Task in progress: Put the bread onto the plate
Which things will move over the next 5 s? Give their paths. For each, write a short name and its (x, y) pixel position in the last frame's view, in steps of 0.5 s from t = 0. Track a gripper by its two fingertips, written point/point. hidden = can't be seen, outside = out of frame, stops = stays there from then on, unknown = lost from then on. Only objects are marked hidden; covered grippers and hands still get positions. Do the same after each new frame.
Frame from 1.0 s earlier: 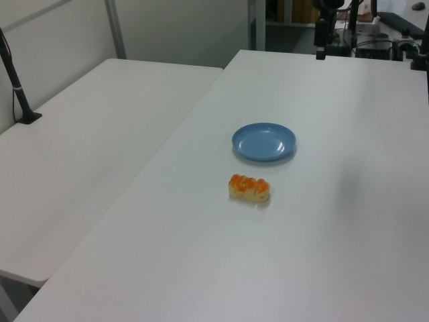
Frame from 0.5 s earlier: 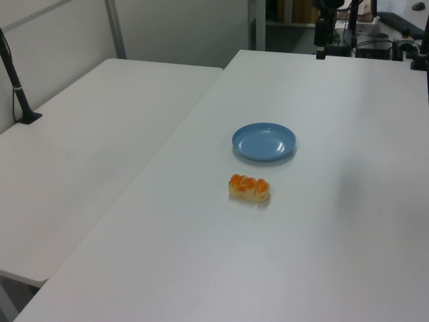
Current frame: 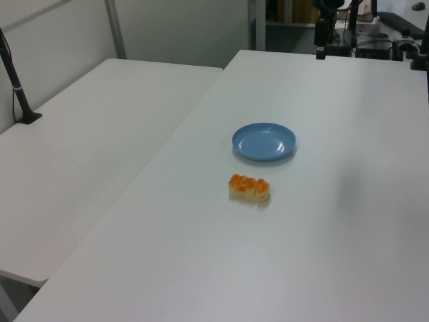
orange-topped bread: (249, 188) (249, 188) (249, 188) (249, 188) (249, 188) (249, 188) (249, 187) (245, 182) (247, 154) (261, 116) (265, 128)
gripper: (328, 45)/(321, 59) (326, 49)/(320, 63) (308, 71)/(297, 85) (276, 122)/(264, 139) (260, 154)/(250, 173) (257, 174)/(247, 195) (255, 181)/(246, 198) (248, 184)/(244, 193) (249, 158)/(246, 167) (265, 116)/(262, 124) (269, 128)/(266, 136)

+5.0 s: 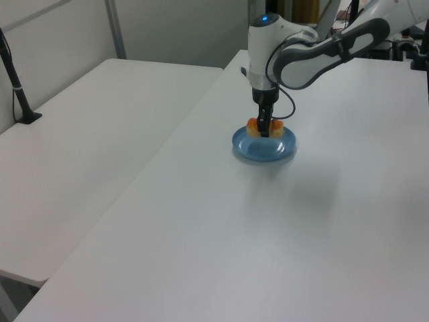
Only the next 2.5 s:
orange-topped bread: (265, 128) (262, 136) (261, 140) stops
gripper: (269, 128)/(266, 136) (264, 136)/(261, 146) (266, 130)/(260, 147) (270, 104)/(263, 122) (298, 57)/(290, 73) (312, 44)/(303, 58)

